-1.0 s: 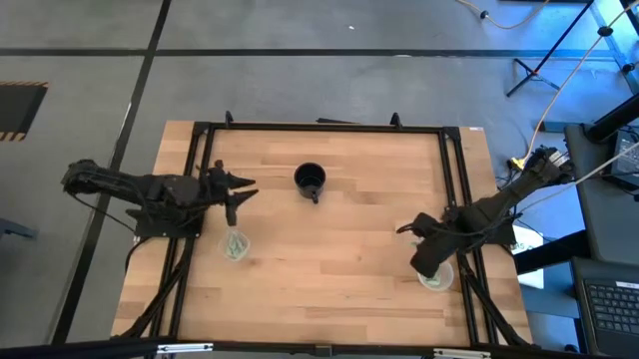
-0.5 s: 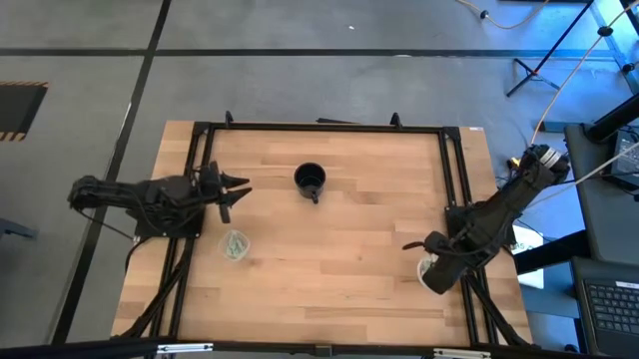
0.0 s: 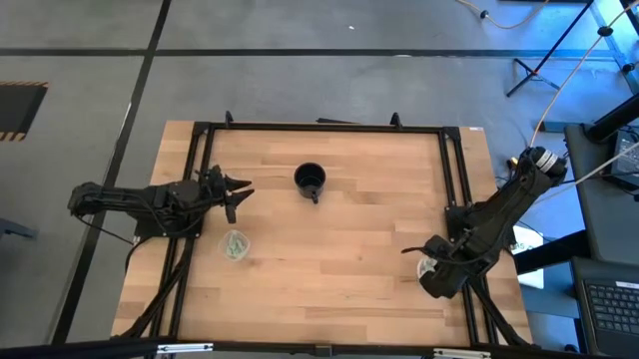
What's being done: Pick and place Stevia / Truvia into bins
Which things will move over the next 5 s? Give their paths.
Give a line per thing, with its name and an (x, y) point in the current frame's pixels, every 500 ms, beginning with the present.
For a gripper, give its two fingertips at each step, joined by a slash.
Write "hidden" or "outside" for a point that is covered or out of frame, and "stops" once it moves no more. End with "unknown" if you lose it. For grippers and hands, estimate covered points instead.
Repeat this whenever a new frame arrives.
robot's right gripper: (443, 275)/(443, 275) (439, 283)/(439, 283) (438, 281)/(441, 278) (423, 245)/(428, 238) (396, 207)/(397, 199) (415, 190)/(416, 182) (431, 184)/(432, 177) (424, 187)/(426, 179) (414, 191)/(415, 184) (406, 190)/(409, 182) (404, 192)/(406, 184)

